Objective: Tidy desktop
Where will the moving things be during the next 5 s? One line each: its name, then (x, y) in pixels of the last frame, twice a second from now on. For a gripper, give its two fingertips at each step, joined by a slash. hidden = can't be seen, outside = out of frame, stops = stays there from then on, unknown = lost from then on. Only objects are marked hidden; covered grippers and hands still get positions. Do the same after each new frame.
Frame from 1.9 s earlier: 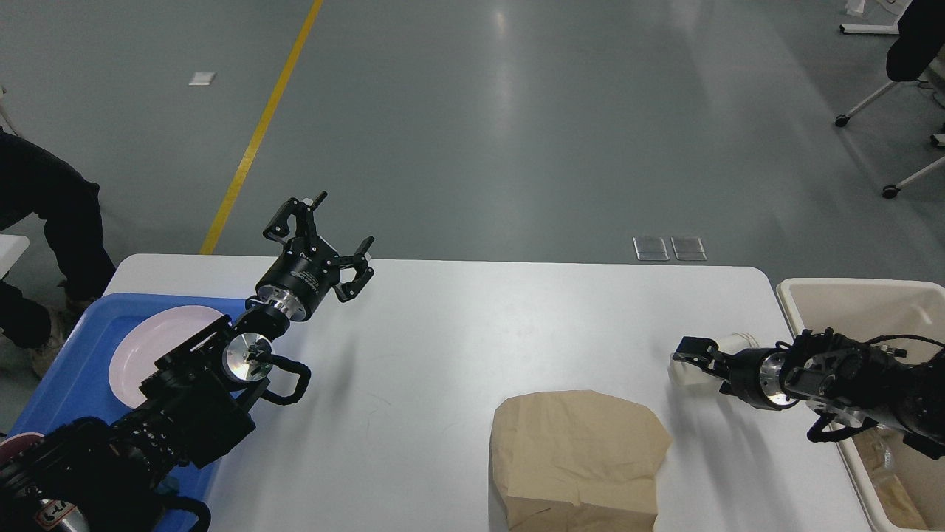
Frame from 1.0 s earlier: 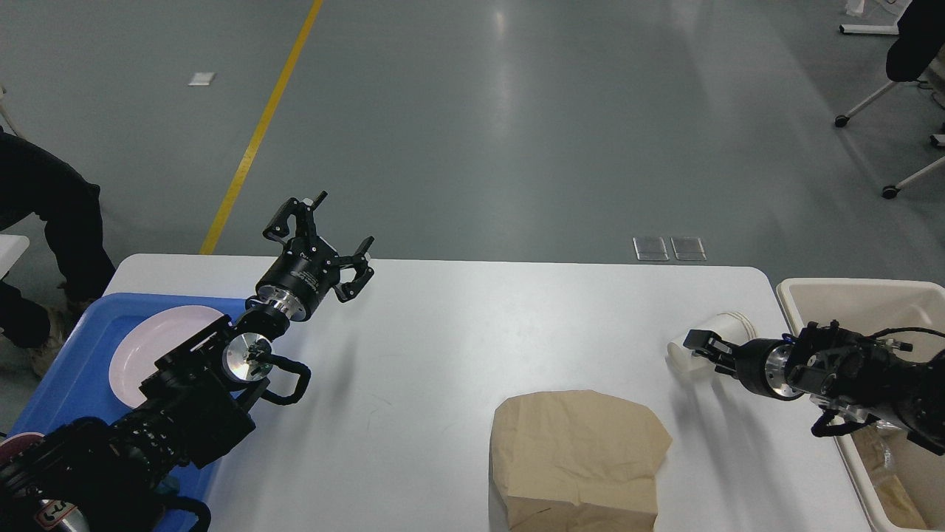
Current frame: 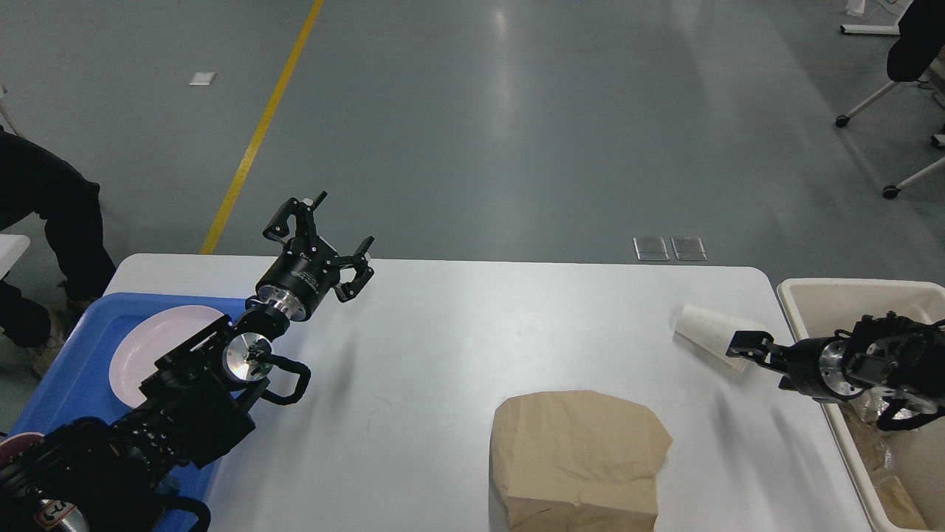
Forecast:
robot's right gripper: (736, 352)/(785, 380) (731, 341)/(780, 367) (777, 323)/(834, 353) (821, 233)/(890, 260) (807, 287)/(872, 309) (744, 335)/(797, 358) (700, 331)/(747, 355) (706, 334)/(753, 357) (701, 325)/(746, 348) stops

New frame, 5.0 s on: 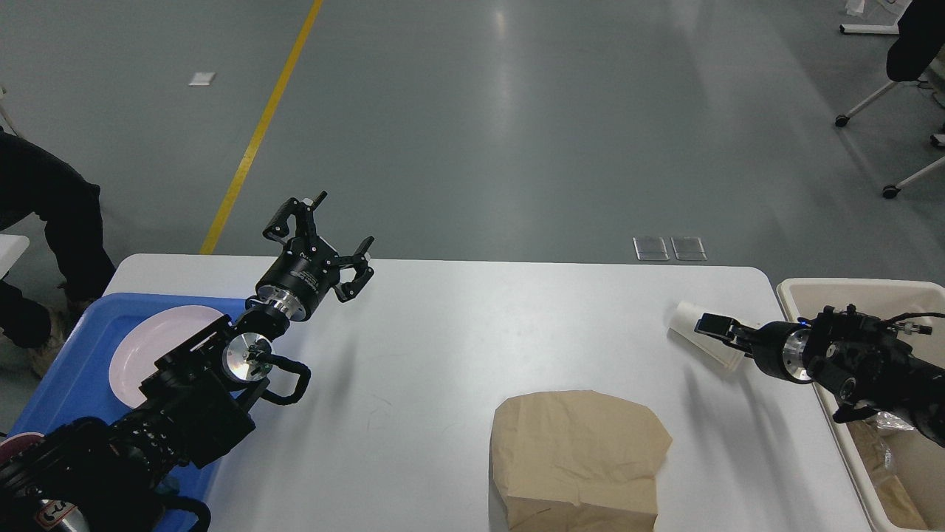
robot's right gripper: (697, 327)/(742, 349) (697, 327)/(727, 343) (708, 347)/(708, 347) (707, 346)/(707, 346) (744, 384)/(744, 384) (859, 256)/(859, 256) outside outside outside (911, 335)/outside (885, 330)/outside

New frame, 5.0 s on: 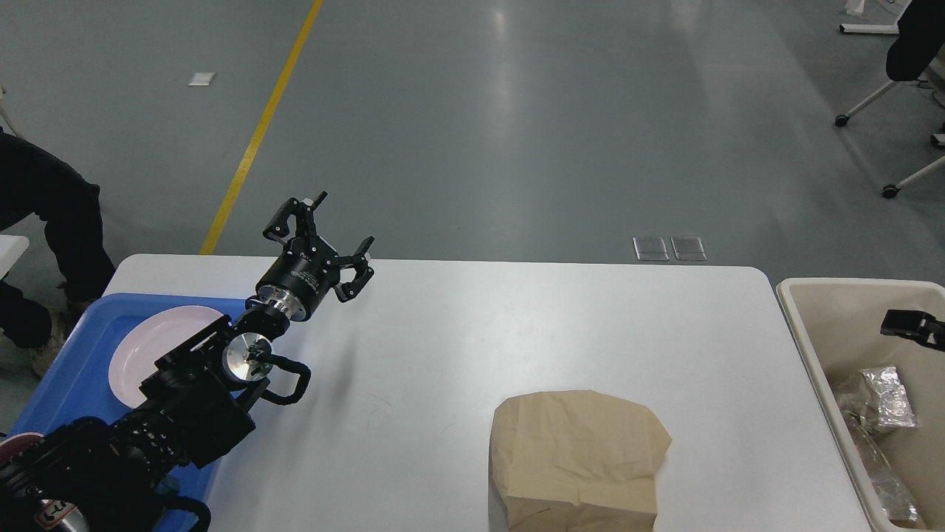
brown paper bag: (579, 461) (579, 461) (579, 461) (579, 461) (579, 461) (579, 461) (584, 463) (590, 465) (613, 450) (661, 395) (758, 283)
robot's right gripper: (885, 329)/outside (827, 250)/(894, 265) (724, 278)/(792, 268) (677, 377)/(738, 364) (629, 411)/(685, 403) (610, 445)/(665, 441) (610, 448)/(663, 446) (639, 443)/(639, 443) (650, 421)/(650, 421) (680, 348)/(680, 348) (769, 208)/(769, 208)

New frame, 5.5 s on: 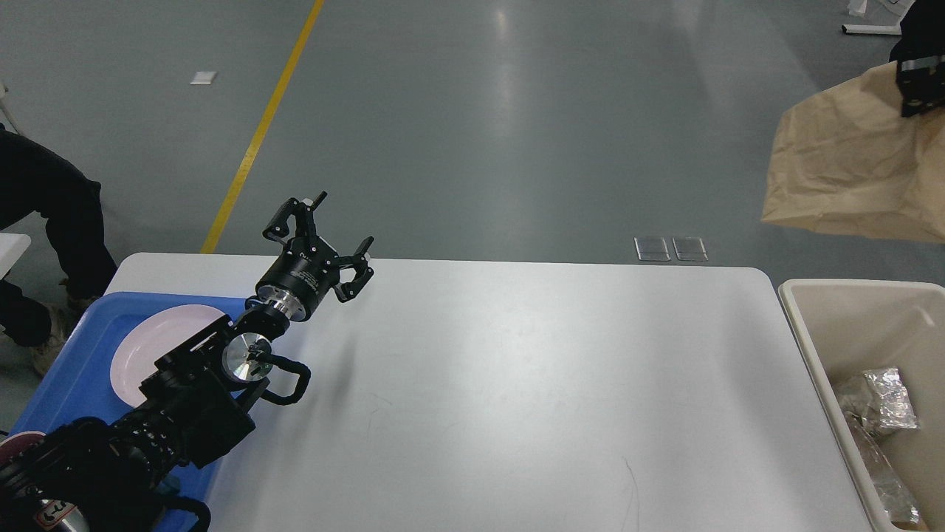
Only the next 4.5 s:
brown paper bag: (865, 160) (908, 211) (922, 286) (897, 375) (890, 449) stops
robot's right gripper: (914, 108)/(914, 108) outside outside outside (944, 337)/outside (858, 224)/(916, 248) (630, 152)/(663, 184) (602, 117)/(611, 166) (649, 102)/(634, 156) (734, 87)/(691, 137)

